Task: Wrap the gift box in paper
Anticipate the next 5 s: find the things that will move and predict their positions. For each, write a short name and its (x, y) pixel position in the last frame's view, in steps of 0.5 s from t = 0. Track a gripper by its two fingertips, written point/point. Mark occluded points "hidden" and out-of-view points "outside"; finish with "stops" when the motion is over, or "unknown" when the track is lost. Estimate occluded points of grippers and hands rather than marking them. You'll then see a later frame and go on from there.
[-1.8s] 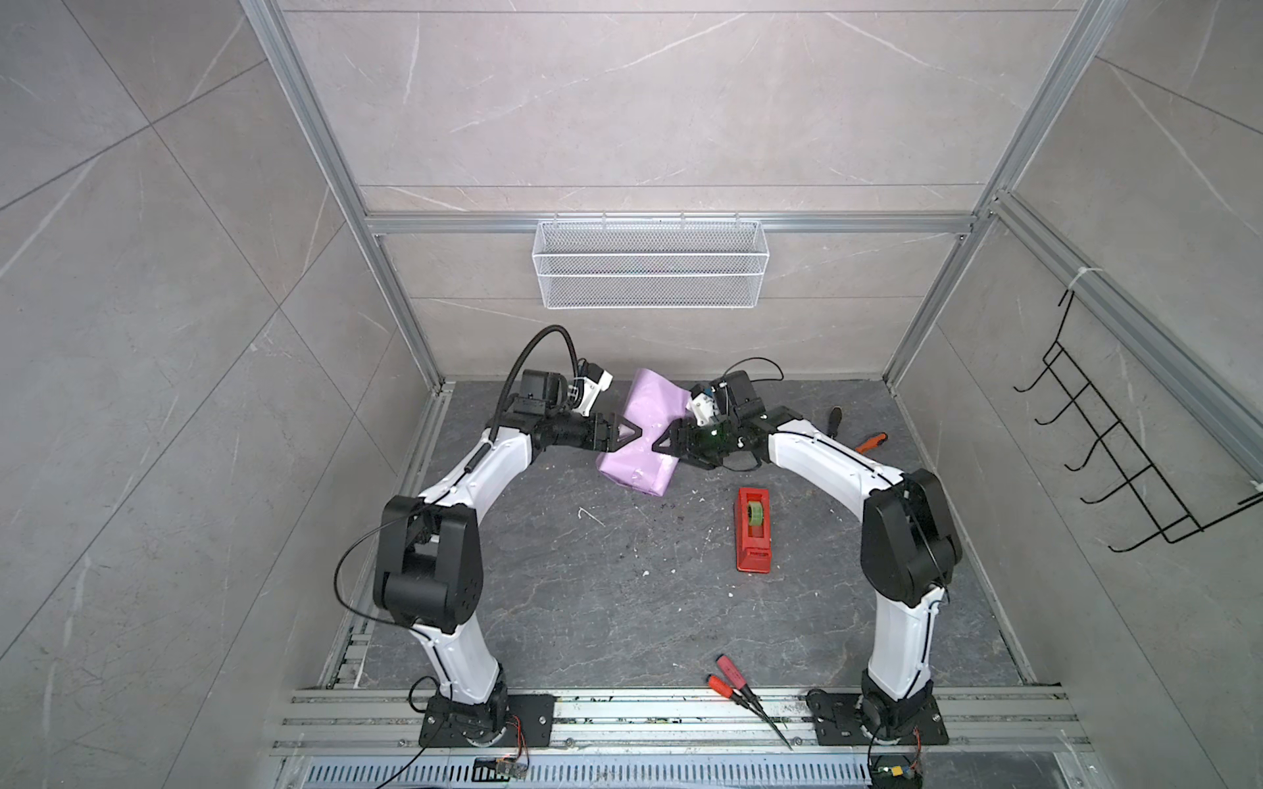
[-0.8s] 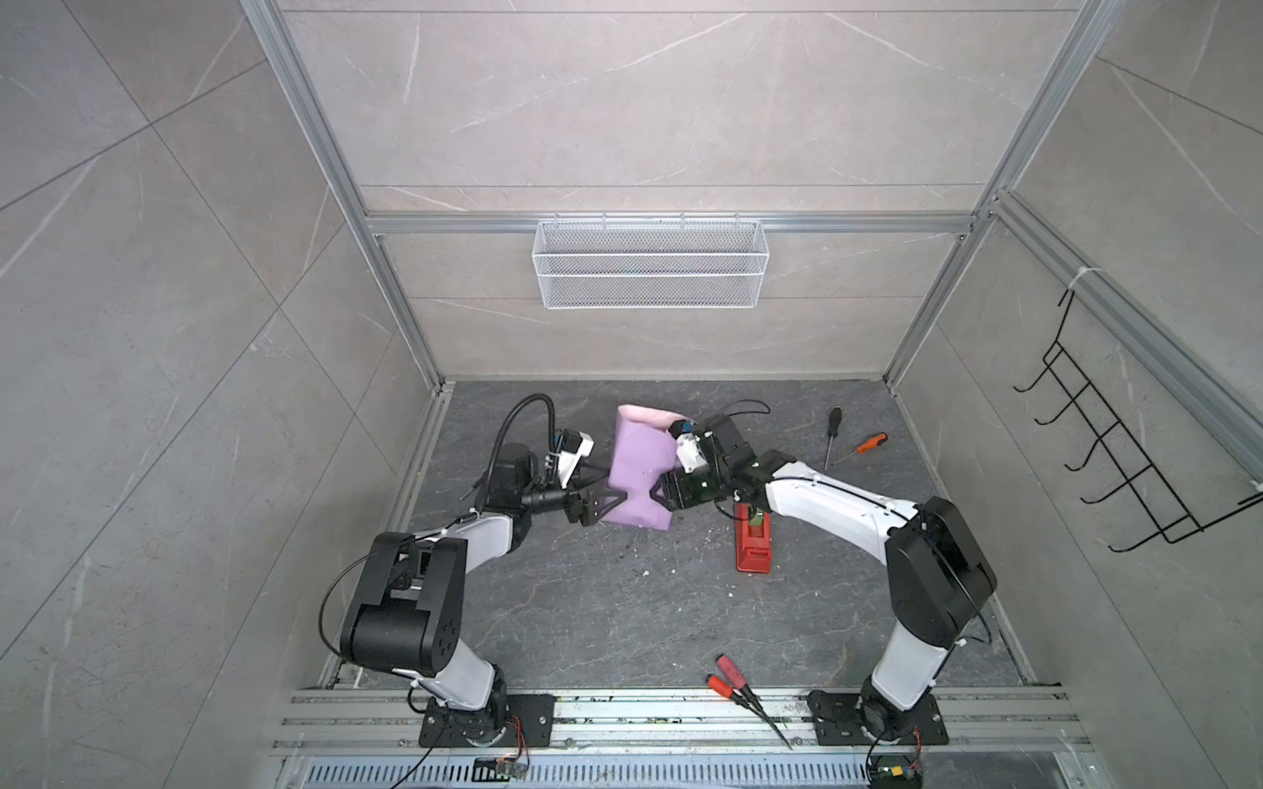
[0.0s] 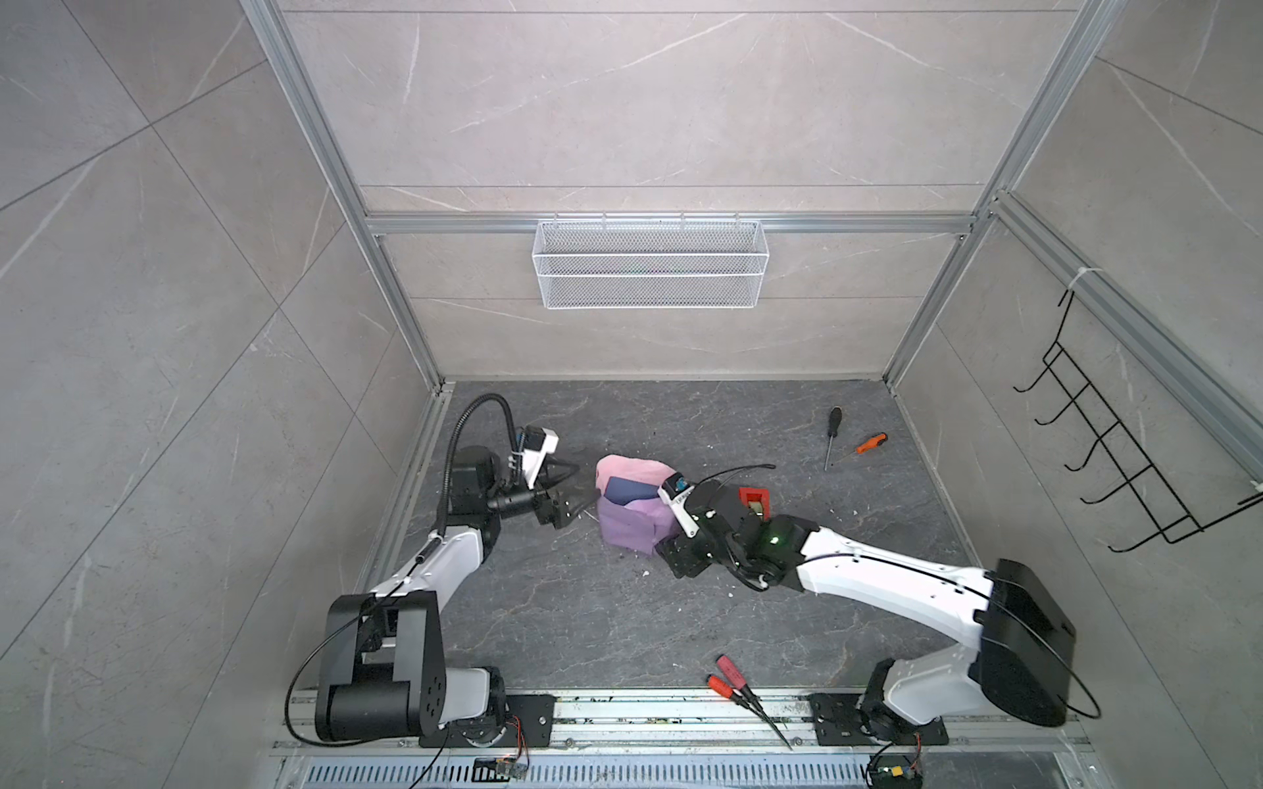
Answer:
robot's left gripper: (581, 468)/(599, 494) (567, 437)/(586, 442) (580, 490)/(597, 486) (594, 487)/(600, 485) (599, 482)/(600, 482) (599, 478)/(599, 478) (592, 481)/(592, 480) (572, 467)/(583, 460) (558, 474)/(562, 472) (591, 494)/(594, 492) (597, 496)/(601, 494)
robot's right gripper: (657, 548)/(688, 526) (658, 463)/(663, 461) (626, 471)/(627, 471) (625, 483)/(626, 483) (627, 496)/(627, 496) (627, 508)/(628, 508) (622, 509)/(623, 509) (609, 490)/(620, 488) (685, 490)/(686, 490) (685, 518)/(686, 518) (663, 480)/(689, 473)

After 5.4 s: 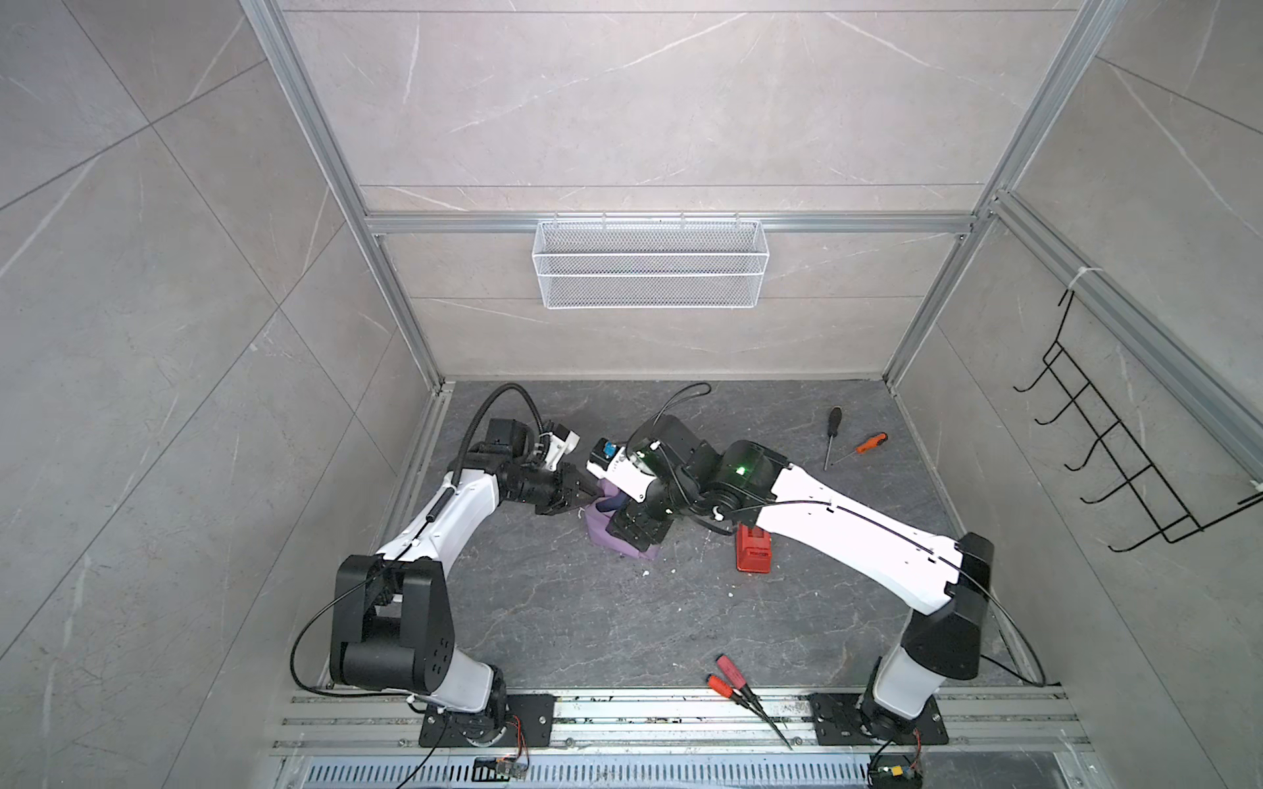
gift box in purple wrapping paper: (626, 513) (627, 514) (631, 518) (634, 521) (637, 521) (641, 522) (645, 524) stops
robot's left gripper: (599, 497)/(603, 495) (603, 501)/(607, 499) (609, 502)/(614, 501) (615, 505)/(619, 503) (616, 505)/(620, 504) (613, 498)/(619, 496) (613, 502)/(614, 502) (631, 515)/(632, 515) stops
robot's right gripper: (610, 529)/(634, 493) (606, 542)/(618, 506) (618, 541)/(622, 518) (623, 530)/(629, 499) (616, 538)/(620, 509) (626, 535)/(626, 525) (636, 542)/(636, 530) (638, 545)/(638, 526) (626, 542)/(629, 513) (627, 539)/(629, 500) (628, 548)/(631, 523)

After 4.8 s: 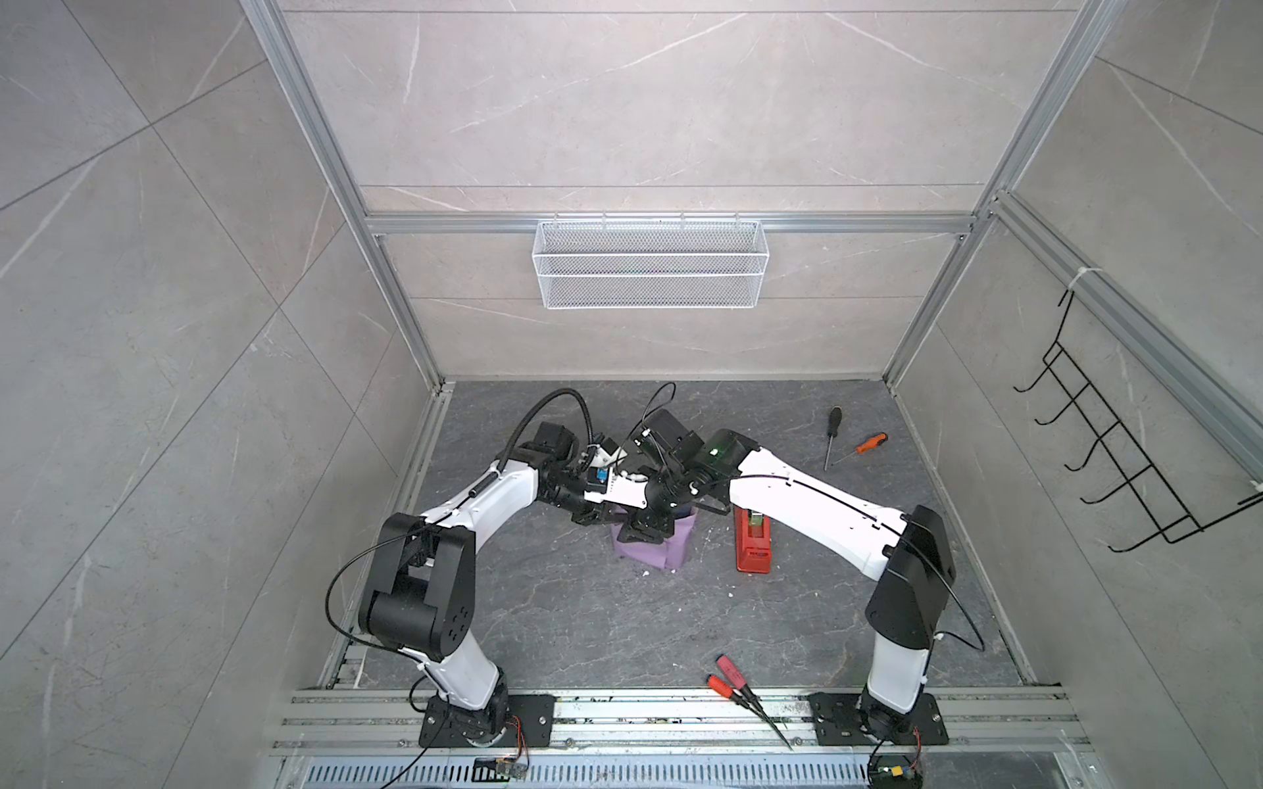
robot's left gripper: (637, 517)/(638, 517) (638, 517)/(638, 517) (629, 513)/(633, 512) (638, 520)/(638, 520) (640, 522)/(641, 521) (640, 521)/(641, 521) (641, 520)/(642, 520) (647, 518)/(649, 518) (648, 522)/(650, 522) (652, 524)/(654, 524) (657, 532)/(660, 531)
robot's right gripper: (621, 539)/(624, 508) (636, 533)/(636, 531) (638, 535)/(638, 534) (640, 538)/(641, 536) (628, 536)/(631, 519) (629, 539)/(629, 538) (635, 519)/(638, 503) (722, 508)/(727, 504) (698, 526)/(702, 523) (677, 526)/(681, 523) (669, 535)/(673, 532)

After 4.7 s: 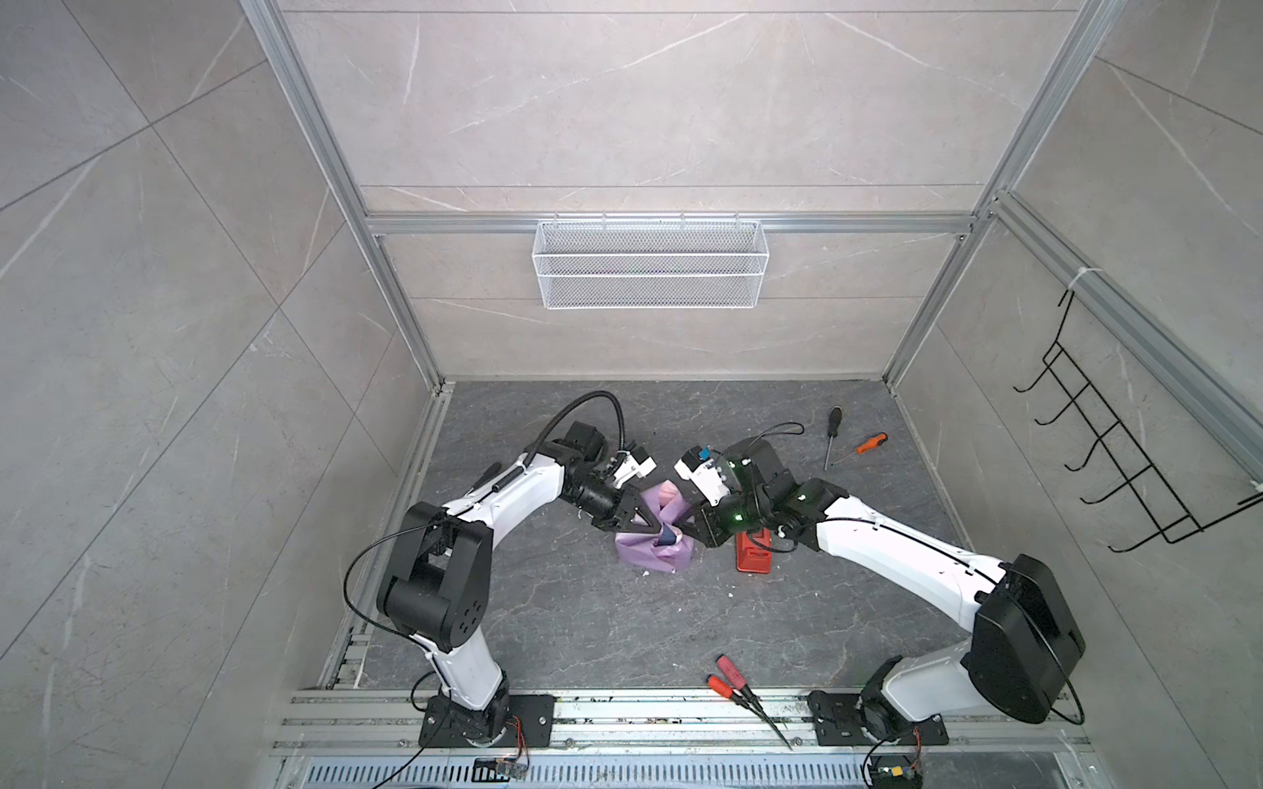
robot's left gripper: (657, 530)/(659, 529) (657, 531)/(660, 530) (649, 511)/(652, 511) (647, 508)/(652, 508) (643, 512)/(650, 529) (644, 508)/(642, 543) (664, 530)/(659, 550) stops

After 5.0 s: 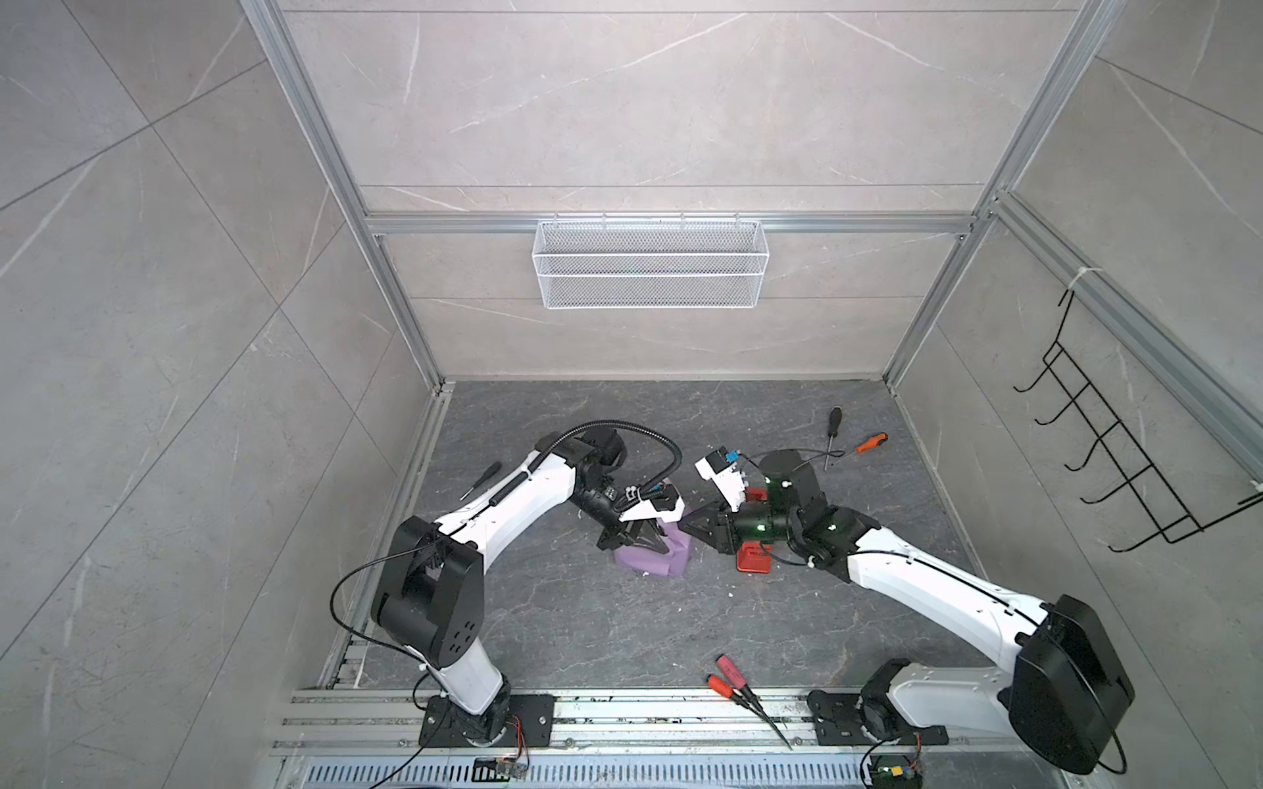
robot's left gripper: (667, 550)/(666, 551) (666, 549)/(665, 552) (651, 515)/(648, 528) (634, 519)/(634, 521) (643, 529)/(643, 530) (657, 514)/(657, 515) (671, 529)/(671, 530) (659, 541)/(659, 542) stops
robot's right gripper: (678, 525)/(681, 522) (659, 530)/(661, 528) (660, 530)/(662, 528) (659, 531)/(662, 528) (656, 519)/(659, 517) (656, 525)/(658, 524) (656, 526)/(658, 525) (655, 528)/(657, 526) (683, 518)/(690, 510) (659, 581)/(665, 568) (661, 560)/(672, 543)

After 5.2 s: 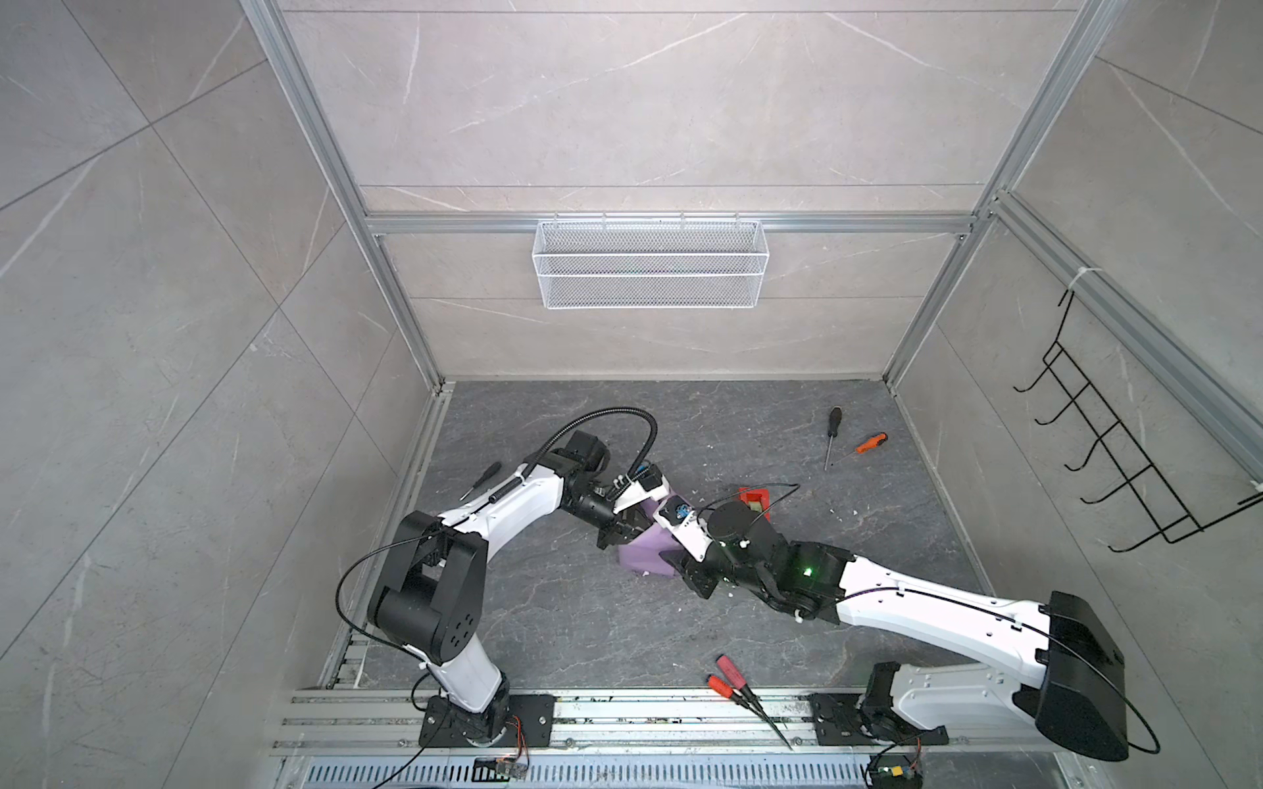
robot's left gripper: (659, 539)/(659, 541) (659, 539)/(659, 540) (659, 540)/(659, 541) (658, 539)/(658, 540) (631, 508)/(631, 512) (631, 520)/(631, 521) (638, 526)/(638, 528) (636, 528)/(636, 529) (652, 525)/(652, 526) stops
robot's right gripper: (661, 555)/(673, 537) (654, 541)/(670, 521) (654, 542)/(659, 532) (658, 538)/(659, 537) (655, 532)/(655, 532) (658, 533)/(658, 532) (667, 521)/(667, 520) stops

